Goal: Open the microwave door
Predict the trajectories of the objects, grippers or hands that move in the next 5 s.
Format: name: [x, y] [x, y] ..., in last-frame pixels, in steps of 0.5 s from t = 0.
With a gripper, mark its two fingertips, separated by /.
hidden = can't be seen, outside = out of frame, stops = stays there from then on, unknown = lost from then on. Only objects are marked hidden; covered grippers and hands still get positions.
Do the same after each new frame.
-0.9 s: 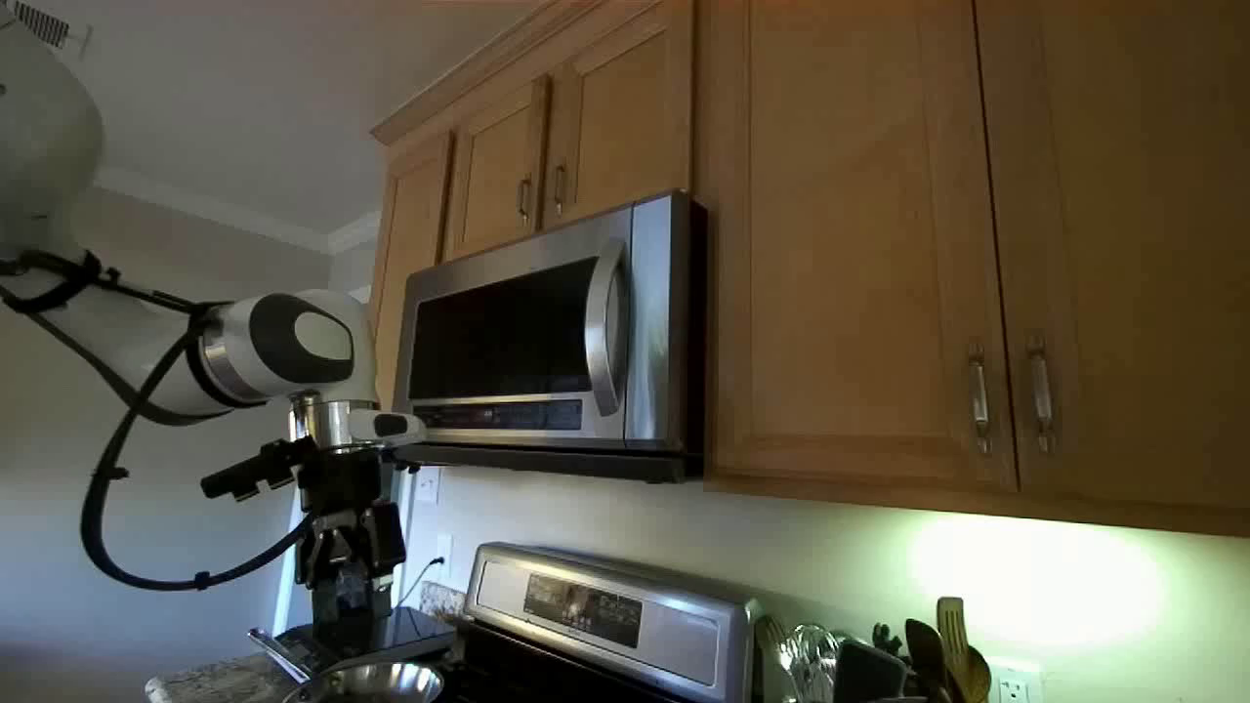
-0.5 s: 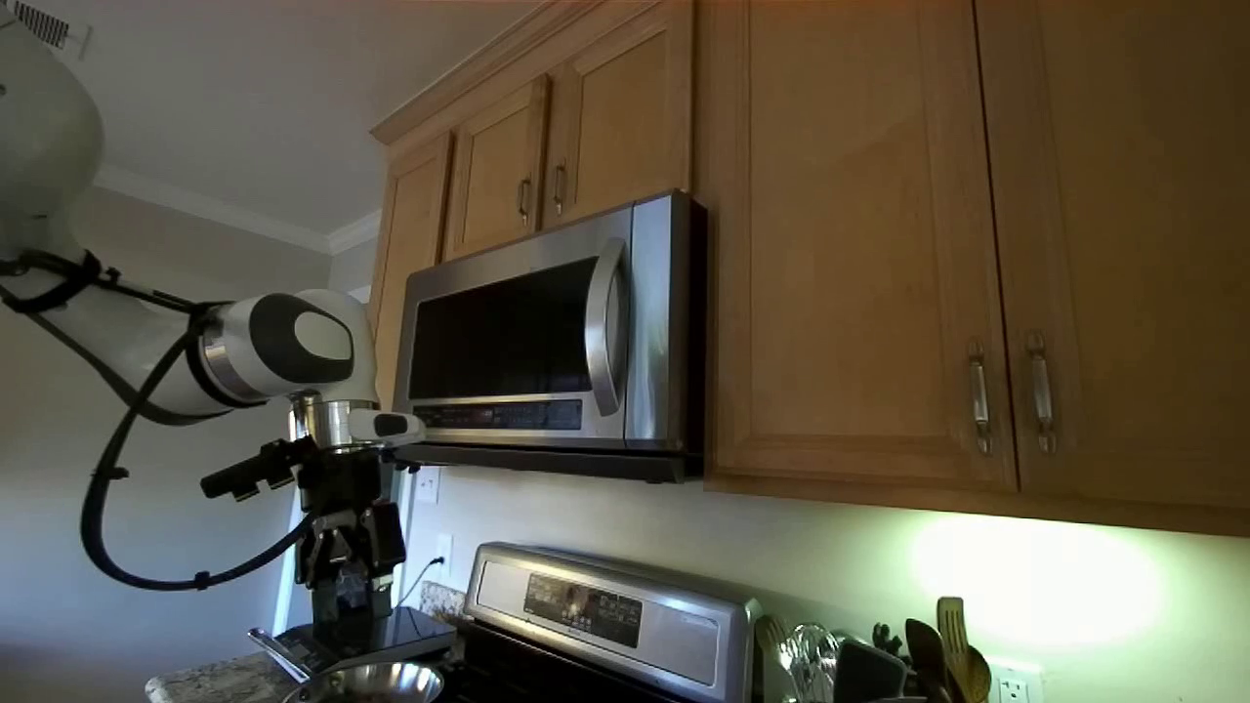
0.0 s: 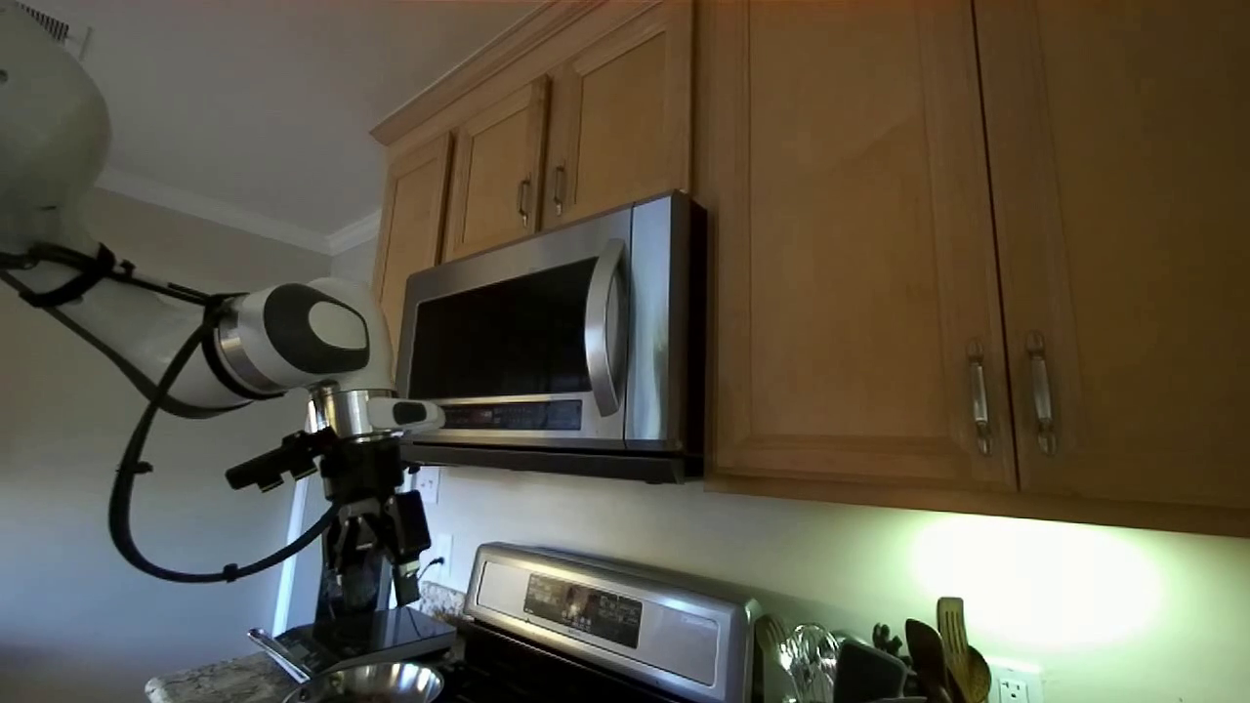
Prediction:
stainless steel microwave door: [504, 346] [504, 346] [504, 346] [504, 346] [504, 346] [504, 346] [504, 346] [504, 346] [504, 346] [495, 344] [476, 339]
gripper: [408, 602]/[358, 608] [485, 508]/[442, 512] [528, 462]/[486, 466] [531, 454]/[489, 459] [562, 383]/[520, 393] [609, 361]/[567, 369] [623, 354]/[581, 361] [614, 340]/[584, 345] [615, 343]/[598, 346] [614, 343]/[597, 347] [587, 341]/[570, 349]

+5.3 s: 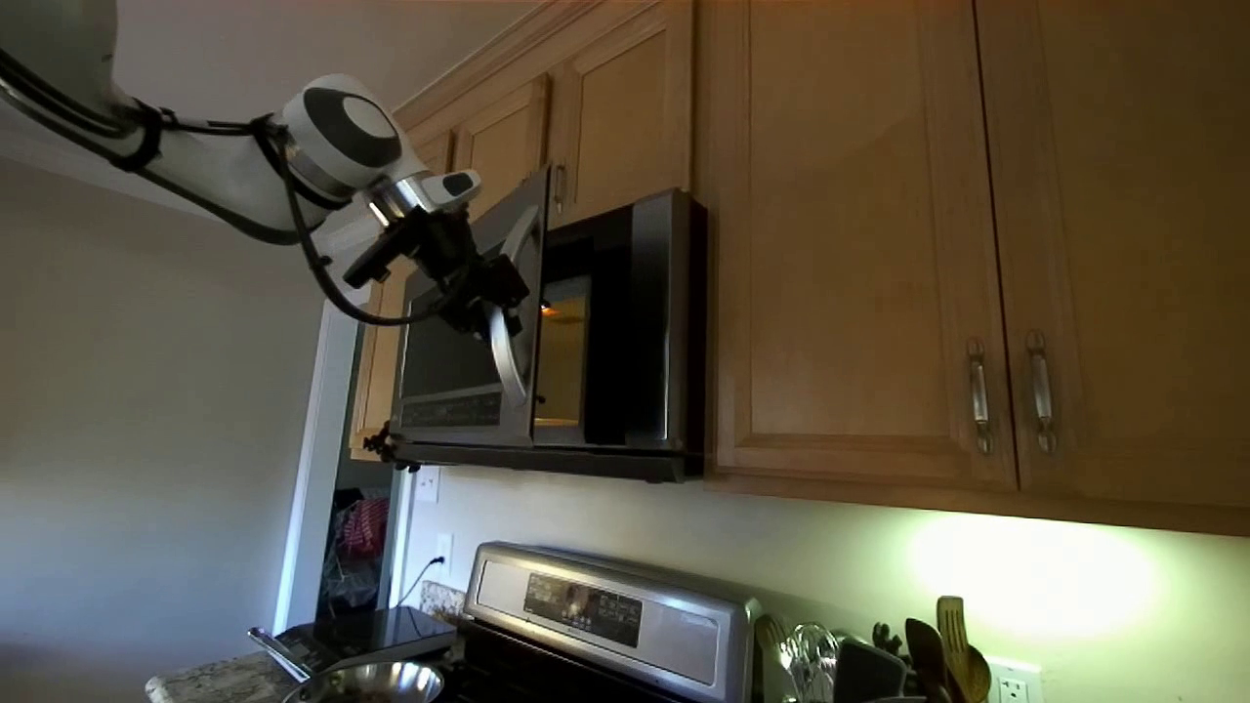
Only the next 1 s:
gripper: [523, 339]/[504, 350] [460, 394]/[414, 412] [453, 446]/[402, 451]

